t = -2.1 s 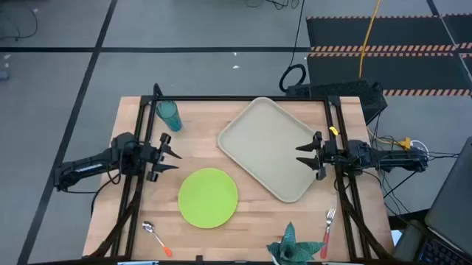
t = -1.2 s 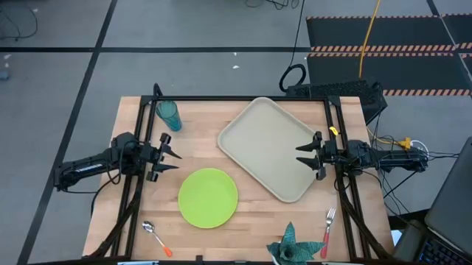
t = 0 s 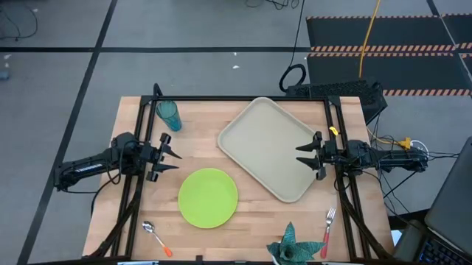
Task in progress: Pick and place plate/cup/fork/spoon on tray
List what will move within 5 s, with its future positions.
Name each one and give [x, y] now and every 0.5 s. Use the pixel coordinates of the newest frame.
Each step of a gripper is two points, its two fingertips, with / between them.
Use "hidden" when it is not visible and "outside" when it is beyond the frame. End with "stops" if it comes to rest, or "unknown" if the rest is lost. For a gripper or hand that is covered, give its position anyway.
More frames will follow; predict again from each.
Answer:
robot's left gripper: [182, 160]/[179, 168] [181, 159]/[178, 167] [178, 156]/[174, 165] [179, 155]/[175, 163] [181, 145]/[179, 153] [176, 128]/[176, 136] [180, 128]/[181, 136] [181, 128]/[183, 136] [183, 128]/[185, 135] [183, 128]/[184, 135] [177, 122]/[178, 130]
robot's right gripper: [295, 159]/[295, 151] [296, 158]/[295, 150] [297, 157]/[296, 150] [297, 157]/[295, 150] [302, 143]/[303, 134] [278, 143]/[280, 133] [261, 153]/[263, 145] [263, 169]/[264, 161] [292, 172]/[295, 164] [310, 172]/[317, 169] [313, 178]/[321, 177]

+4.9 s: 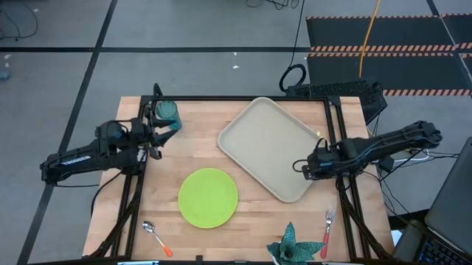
beige tray: [275, 149] [275, 149] [276, 149] [273, 152] [267, 160] [261, 162] [257, 160] [257, 165] [251, 164] stops
green plate: [208, 198] [208, 198] [208, 198] [208, 198] [203, 209] [200, 216] [200, 218] [195, 233] stops
robot's right gripper: [313, 178]/[321, 177] [312, 181]/[320, 182] [308, 177]/[316, 178] [308, 180]/[315, 179] [308, 182]/[313, 180] [304, 176]/[308, 175] [303, 170]/[307, 167] [303, 165]/[307, 162] [297, 162]/[301, 160] [297, 167]/[302, 166] [294, 171]/[299, 170]

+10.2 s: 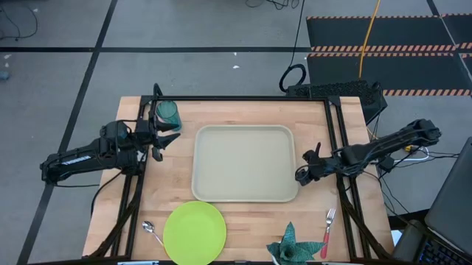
robot's left gripper: [180, 126]/[181, 134] [180, 124]/[182, 132] [178, 120]/[181, 128] [182, 120]/[185, 127] [184, 116]/[188, 123] [181, 108]/[186, 114] [181, 109]/[186, 116] [171, 111]/[176, 118] [161, 111]/[166, 117] [162, 113]/[166, 119] [165, 112]/[169, 119]
robot's right gripper: [295, 179]/[299, 177] [290, 166]/[292, 163] [284, 156]/[285, 149] [280, 148]/[281, 142] [279, 139]/[281, 133] [279, 130]/[282, 124] [283, 120]/[286, 113] stops

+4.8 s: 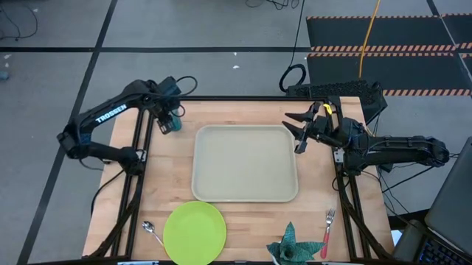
teal cup: [169, 116] [169, 116] [169, 116] [167, 115] [169, 108] [192, 127] [201, 130] [203, 131] stops
robot's left gripper: [164, 114]/[168, 121] [165, 112]/[168, 118] [169, 115]/[172, 120] [169, 119]/[170, 119] [175, 115]/[175, 116] [191, 131]/[191, 131] [204, 133]/[204, 133] [206, 137]/[206, 138] stops

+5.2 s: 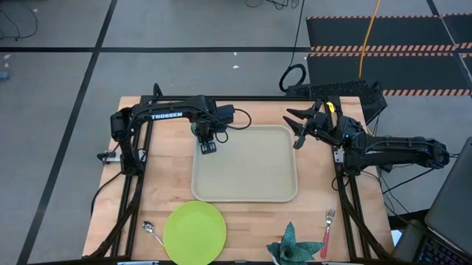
robot's left gripper: [206, 139]/[206, 140] [206, 139]/[206, 140] [206, 136]/[206, 137] [207, 137]/[207, 139] [205, 136]/[206, 139] [203, 132]/[204, 135] [203, 130]/[204, 134] [201, 130]/[204, 138] [203, 125]/[206, 132] [214, 126]/[215, 135] [211, 132]/[211, 142]

